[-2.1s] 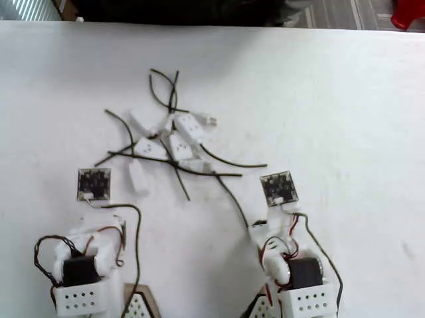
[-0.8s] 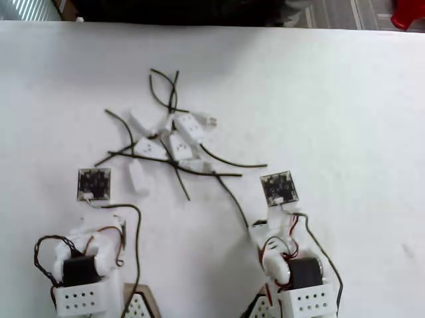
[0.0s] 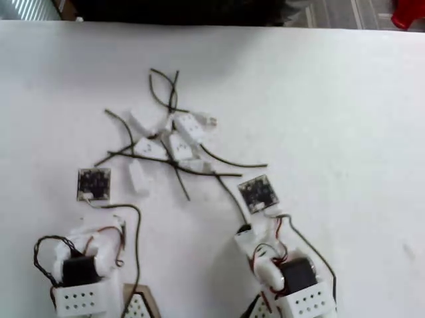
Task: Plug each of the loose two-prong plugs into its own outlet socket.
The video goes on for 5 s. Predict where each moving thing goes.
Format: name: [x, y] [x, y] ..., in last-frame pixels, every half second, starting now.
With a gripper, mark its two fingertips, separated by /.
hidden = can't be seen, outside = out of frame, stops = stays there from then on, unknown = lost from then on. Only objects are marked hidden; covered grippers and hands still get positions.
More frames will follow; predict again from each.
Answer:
white two-prong plug with black cord: [215, 182] [215, 182] [215, 182] [215, 182] [215, 182] [215, 182] [215, 182] [215, 182] [215, 180] [220, 177] [244, 176]
right gripper: [256, 229]/[263, 226] [252, 229]/[259, 224] [244, 205]/[251, 201] [214, 170]/[223, 164] [205, 168]/[219, 160] [202, 171]/[219, 161] [199, 174]/[217, 163] [198, 177]/[216, 165] [199, 174]/[212, 164] [206, 167]/[214, 161] [234, 155]/[242, 151]

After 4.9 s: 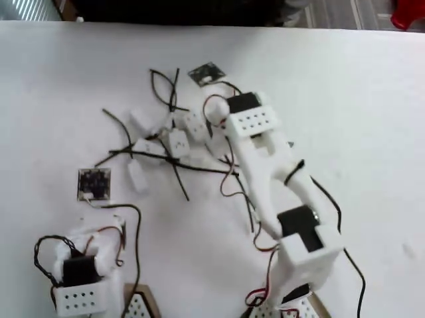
white two-prong plug with black cord: [236, 176] [279, 179] [297, 194] [288, 201] [287, 202] [287, 202] [287, 202] [287, 202] [294, 208] [304, 218] [304, 220]
right gripper: [224, 156]/[232, 152] [275, 150]/[284, 148] [308, 166]/[320, 166] [319, 179]/[337, 176] [328, 188]/[340, 172] [314, 189]/[318, 167] [294, 184]/[299, 164] [287, 180]/[295, 165] [294, 182]/[304, 172] [305, 185]/[319, 181] [310, 181]/[328, 182]

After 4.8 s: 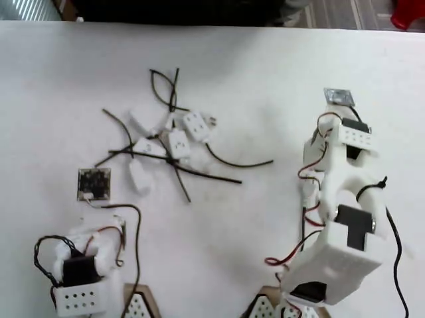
white two-prong plug with black cord: [304, 220] [304, 220] [304, 220] [304, 220] [304, 220] [304, 220] [304, 220] [303, 220] [299, 223] [287, 217] [274, 195]
right gripper: [307, 184]/[325, 184] [314, 176]/[333, 180] [320, 167]/[340, 175] [325, 174]/[345, 171] [329, 185]/[340, 167] [323, 192]/[332, 172] [315, 199]/[323, 179] [306, 204]/[314, 185] [298, 202]/[306, 189] [285, 192]/[294, 183] [284, 173]/[293, 172]

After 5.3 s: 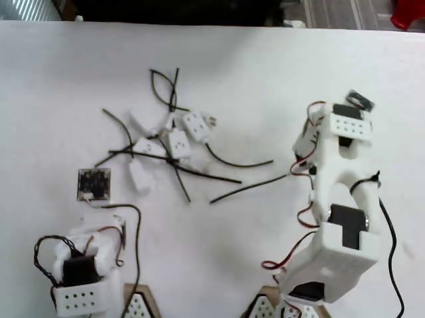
white two-prong plug with black cord: [275, 180] [273, 185] [271, 190] [270, 193] [270, 193] [270, 193] [269, 188] [268, 179] [267, 170] [266, 169] [265, 173]
right gripper: [299, 166]/[306, 174] [301, 171]/[308, 170] [302, 177]/[309, 165] [301, 184]/[307, 166] [297, 193]/[298, 174] [301, 197]/[301, 181] [298, 197]/[299, 184] [290, 197]/[294, 186] [283, 196]/[290, 188] [280, 200]/[289, 190] [279, 207]/[290, 192]

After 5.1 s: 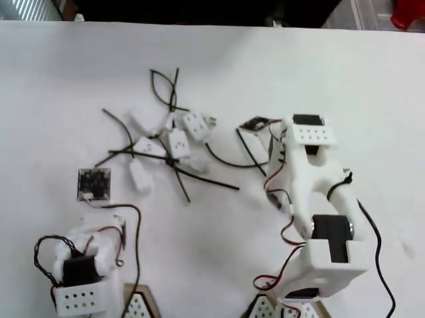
white two-prong plug with black cord: [264, 174] [265, 174] [266, 176] [267, 180] [268, 182] [268, 182] [268, 182] [268, 176] [269, 168] [281, 170] [286, 172]
right gripper: [279, 208]/[290, 193] [280, 209]/[291, 194] [282, 211]/[293, 196] [285, 215]/[295, 200] [286, 222]/[297, 205] [286, 227]/[298, 209] [286, 223]/[295, 210] [287, 216]/[296, 205] [290, 208]/[298, 199] [300, 204]/[311, 193] [305, 203]/[317, 190]

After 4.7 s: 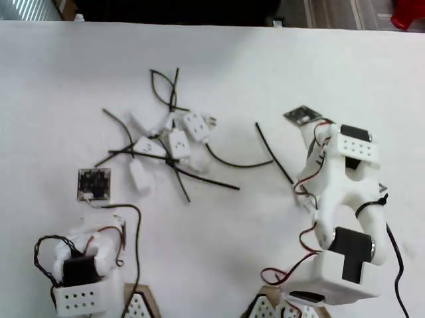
white two-prong plug with black cord: [286, 172] [286, 172] [285, 171] [284, 170] [283, 169] [282, 168] [279, 172] [289, 162] [286, 169] [288, 174] [289, 174]
right gripper: [304, 202]/[317, 189] [305, 204]/[316, 191] [302, 205]/[313, 193] [299, 206]/[309, 195] [297, 207]/[306, 197] [298, 207]/[307, 196] [298, 211]/[307, 201] [308, 204]/[316, 195] [304, 209]/[314, 199] [312, 199]/[325, 187] [311, 204]/[324, 191]

